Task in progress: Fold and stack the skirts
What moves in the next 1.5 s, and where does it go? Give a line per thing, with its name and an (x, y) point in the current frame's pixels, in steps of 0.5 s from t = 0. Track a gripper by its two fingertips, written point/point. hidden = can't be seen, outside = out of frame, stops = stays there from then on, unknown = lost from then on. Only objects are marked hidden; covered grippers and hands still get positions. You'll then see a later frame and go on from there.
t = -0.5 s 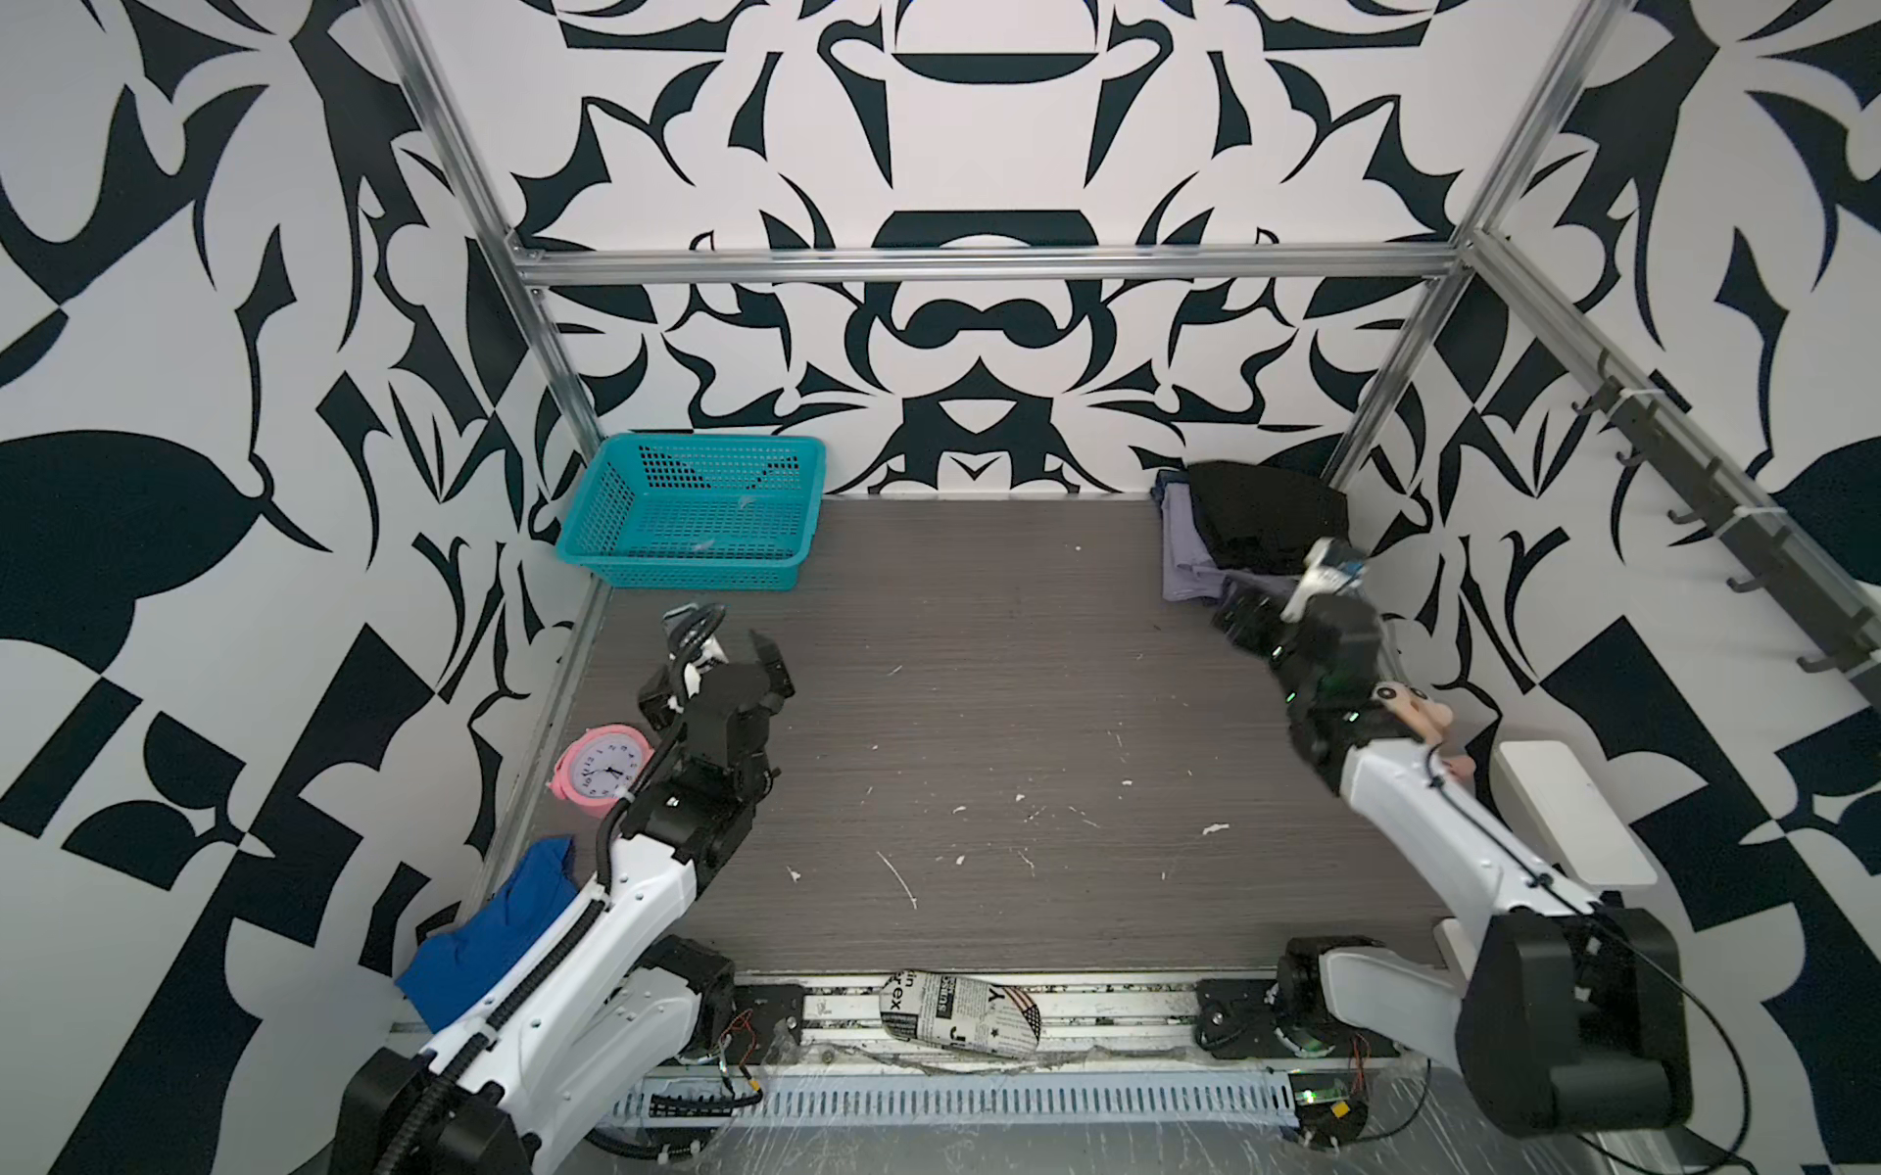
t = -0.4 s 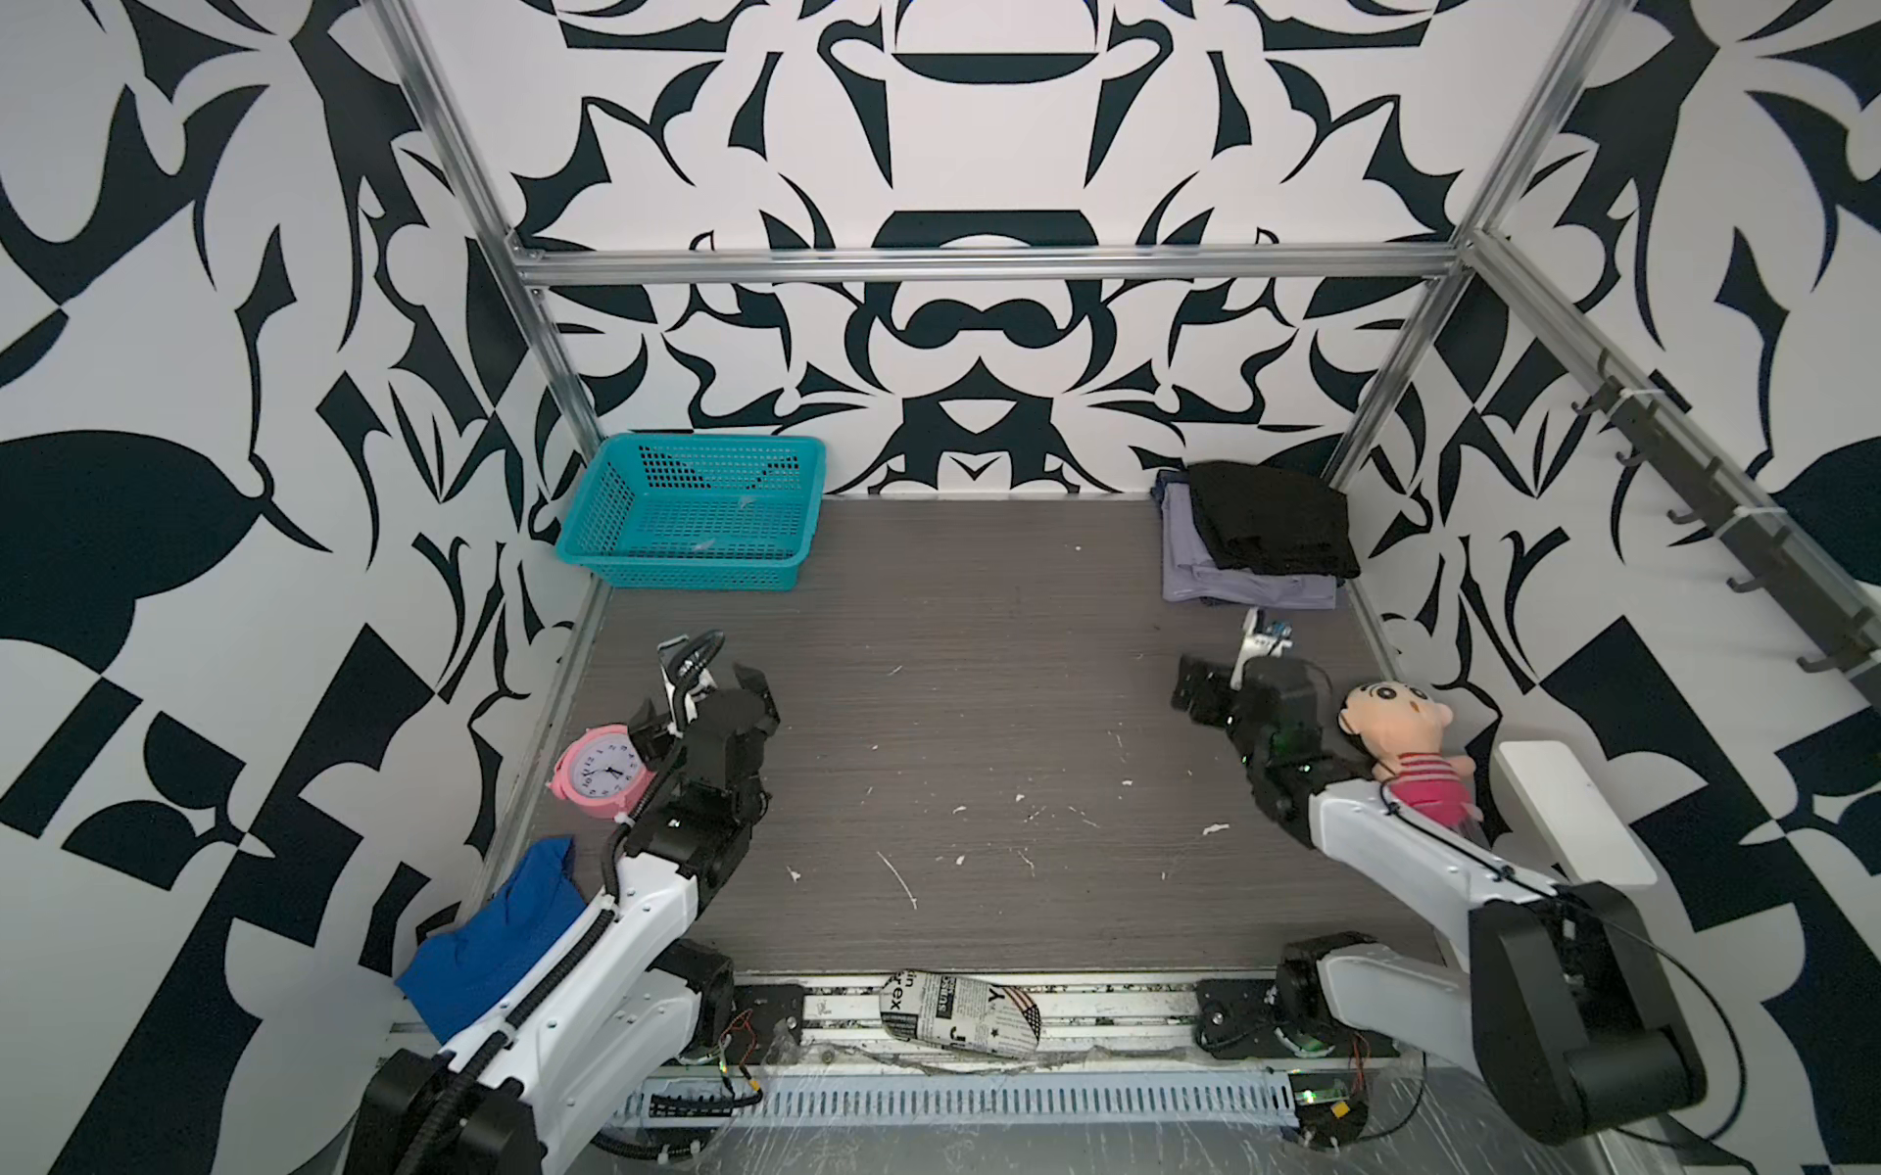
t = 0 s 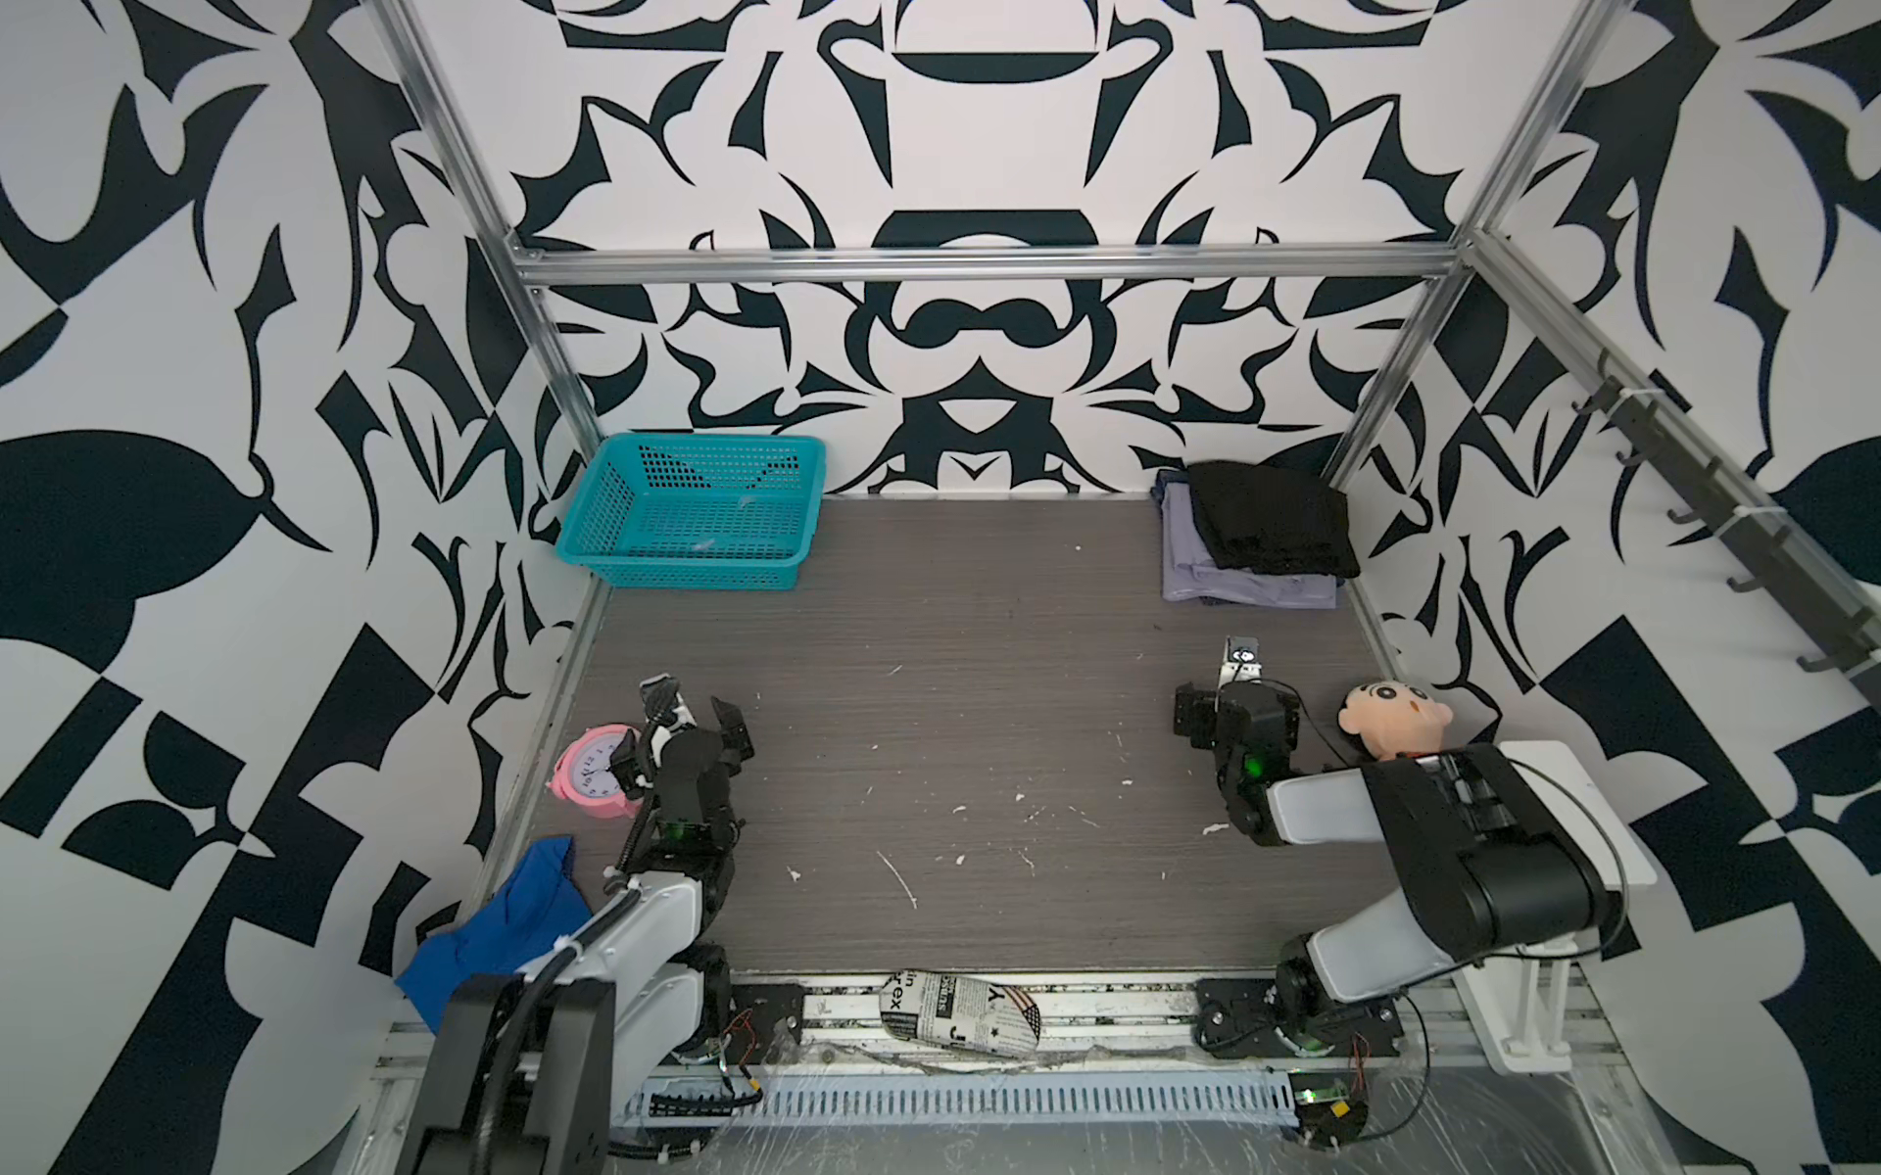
left gripper: (644, 690)/(670, 679) (663, 661)/(691, 655) (683, 649)/(712, 646) (673, 632)/(702, 629)

